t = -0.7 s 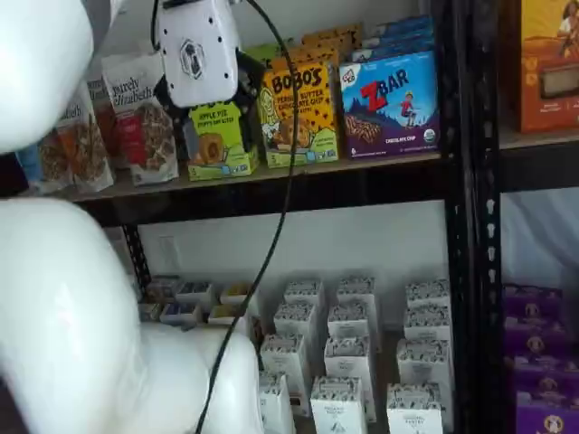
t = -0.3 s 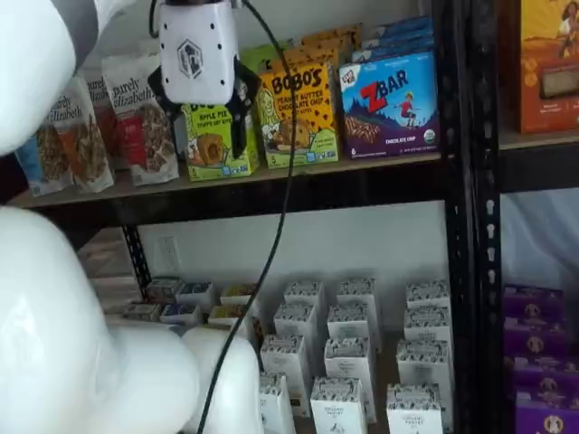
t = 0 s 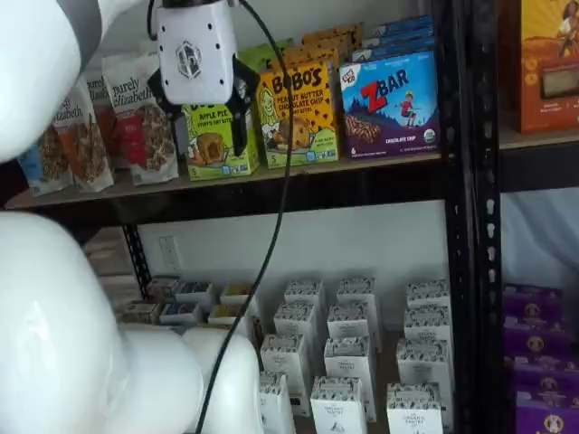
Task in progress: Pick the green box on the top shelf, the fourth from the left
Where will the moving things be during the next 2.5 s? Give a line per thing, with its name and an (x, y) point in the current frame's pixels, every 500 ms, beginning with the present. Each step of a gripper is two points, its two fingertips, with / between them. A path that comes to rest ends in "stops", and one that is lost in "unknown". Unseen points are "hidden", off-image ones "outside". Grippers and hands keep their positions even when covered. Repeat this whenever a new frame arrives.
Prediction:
white gripper with black fingers: (179, 159)/(238, 156) (180, 150)/(235, 146) (178, 138)/(229, 134) (171, 127)/(219, 122) (165, 118)/(211, 113) (160, 111)/(205, 105)

